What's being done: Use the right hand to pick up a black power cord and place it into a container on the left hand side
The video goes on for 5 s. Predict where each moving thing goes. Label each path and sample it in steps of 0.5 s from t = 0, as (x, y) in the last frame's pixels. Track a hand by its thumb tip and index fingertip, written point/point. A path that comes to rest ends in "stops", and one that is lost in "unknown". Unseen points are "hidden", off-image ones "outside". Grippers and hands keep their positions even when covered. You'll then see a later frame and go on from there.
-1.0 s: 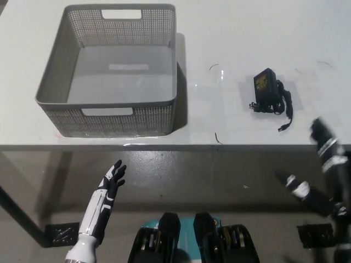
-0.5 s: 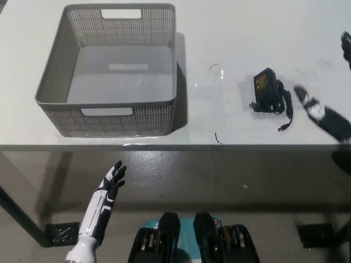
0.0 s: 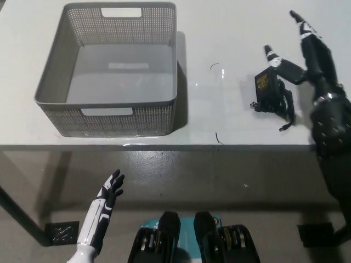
black power adapter with cord: (271, 95) (271, 95) (271, 95) (271, 95) (271, 95) (271, 95) (271, 95) (285, 89) (282, 60) (224, 2) (131, 1)
left robot hand: (112, 193)/(118, 170) (109, 205)/(115, 183) (108, 203)/(114, 180) (108, 199)/(114, 176) (108, 196)/(114, 172) (107, 190)/(113, 166) (105, 186)/(111, 162) (106, 182)/(111, 157) (106, 182)/(111, 157) (106, 185)/(111, 159) (108, 188)/(112, 162)
right robot hand: (267, 47)/(291, 12) (267, 78)/(282, 45) (274, 50)/(291, 19) (263, 61)/(290, 25) (245, 73)/(273, 39) (243, 86)/(269, 56) (248, 96)/(274, 70) (269, 83)/(287, 60) (263, 54)/(283, 31) outside outside

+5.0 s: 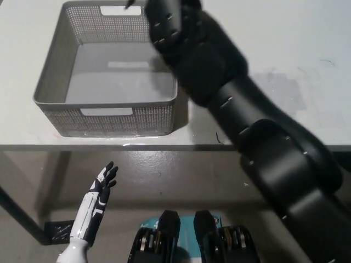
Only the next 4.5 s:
black power adapter with cord: (131, 1) (124, 13) (122, 38) (115, 95) (129, 100) stops
left robot hand: (108, 188)/(112, 162) (110, 187)/(114, 161) (112, 185)/(115, 158) (114, 184)/(117, 156) (116, 184)/(119, 155) (115, 193)/(119, 165) (115, 197)/(118, 170) (112, 198)/(116, 171) (110, 193)/(113, 166) (108, 188)/(111, 163)
right robot hand: outside (92, 2)/(112, 0) (94, 15)/(112, 0) (86, 47)/(103, 2) (99, 49)/(117, 7) (131, 14)/(165, 2) (190, 33)/(227, 0) (235, 129)/(265, 78) (238, 196)/(262, 152) (237, 207)/(258, 165)

